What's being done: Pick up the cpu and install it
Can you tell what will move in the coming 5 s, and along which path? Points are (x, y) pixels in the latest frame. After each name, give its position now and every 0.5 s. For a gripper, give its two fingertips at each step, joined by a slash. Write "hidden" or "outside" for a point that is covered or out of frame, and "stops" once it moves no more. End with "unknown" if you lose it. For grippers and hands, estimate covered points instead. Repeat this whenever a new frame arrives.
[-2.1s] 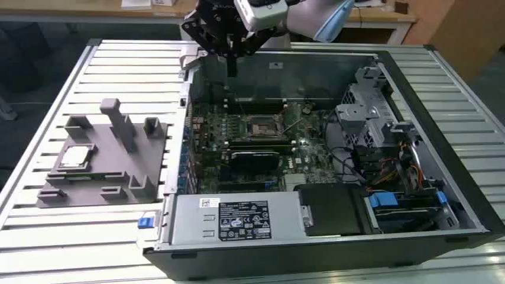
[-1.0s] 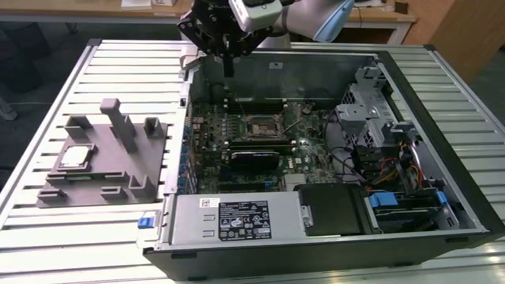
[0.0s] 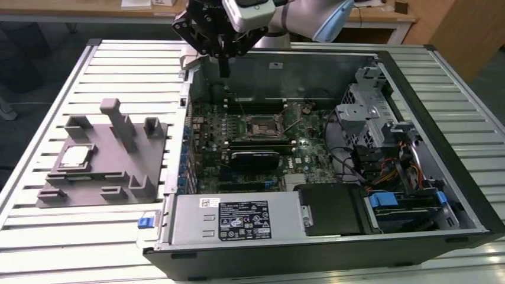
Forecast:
gripper: (226, 83)/(225, 83) (224, 83)/(224, 83) (223, 83)/(222, 83) (221, 83)/(221, 83) (220, 84)/(220, 84) (218, 84)/(218, 84) (217, 84)/(217, 84) (215, 84)/(215, 84) (214, 85)/(213, 85) stops

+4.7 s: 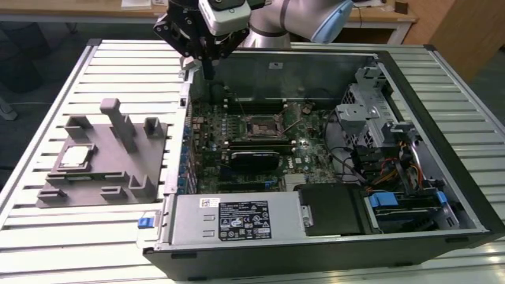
gripper: (211, 85)/(211, 85) (210, 85)/(209, 85) (208, 85)/(208, 85) (207, 85)/(206, 85) (205, 85)/(205, 85) (203, 86)/(203, 86) (202, 86)/(201, 86) (199, 86)/(199, 86) (195, 86)/(195, 86) (192, 86)/(192, 86) (189, 87)/(188, 87)

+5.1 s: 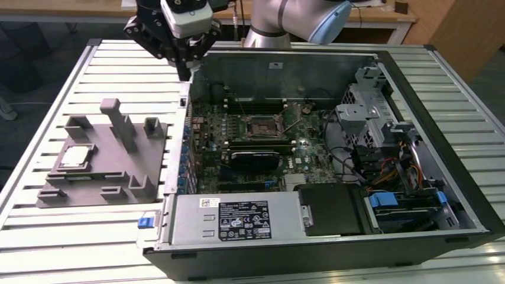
gripper: (188, 87)/(188, 87) (185, 87)/(184, 87) (181, 87)/(181, 87) (178, 88)/(177, 88) (175, 88)/(174, 88) (172, 88)/(171, 88) (169, 88)/(168, 88) (165, 89)/(165, 89) (162, 89)/(162, 89) (159, 89)/(158, 89) (155, 90)/(155, 90)

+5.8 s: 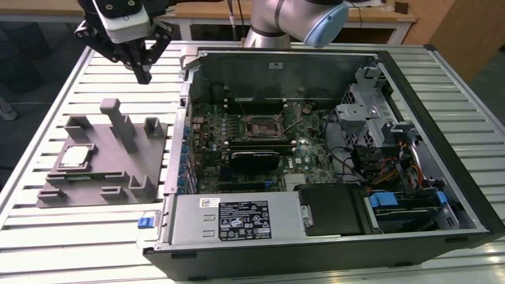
gripper: (149, 90)/(149, 90) (145, 90)/(144, 90) (139, 91)/(139, 91) (134, 91)/(134, 91) (129, 92)/(129, 92) (124, 92)/(123, 92) (118, 92)/(118, 92) (108, 93)/(108, 93) (98, 95)/(97, 95) (85, 97)/(84, 97) (72, 98)/(72, 98)

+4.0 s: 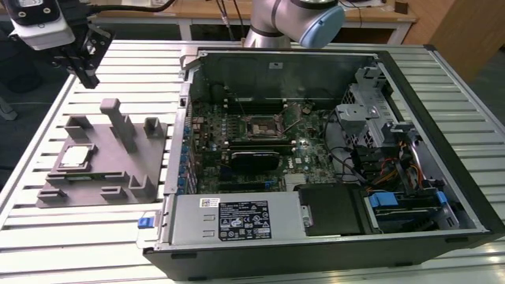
gripper: (98, 95)/(97, 95) (85, 97)/(84, 97) (72, 98)/(72, 98) (62, 99)/(62, 99) (54, 100)/(54, 100) (46, 101)/(45, 101) (42, 102)/(41, 102) (41, 103)/(41, 103) (42, 104)/(41, 104) stops

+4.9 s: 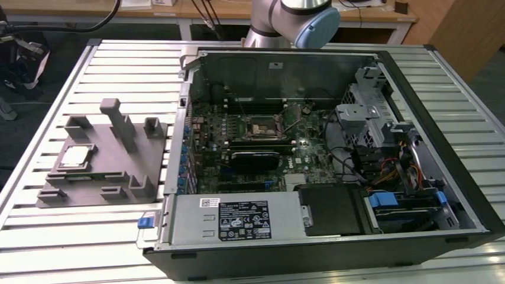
gripper: (44, 106)/(43, 106) (45, 108)/(44, 108) (46, 110)/(45, 110) (47, 113)/(47, 113) (49, 116)/(49, 116) (56, 119)/(46, 119) (63, 123)/(43, 122) (69, 125)/(39, 125) (72, 128)/(40, 128) (74, 131)/(43, 131) (76, 133)/(45, 133)

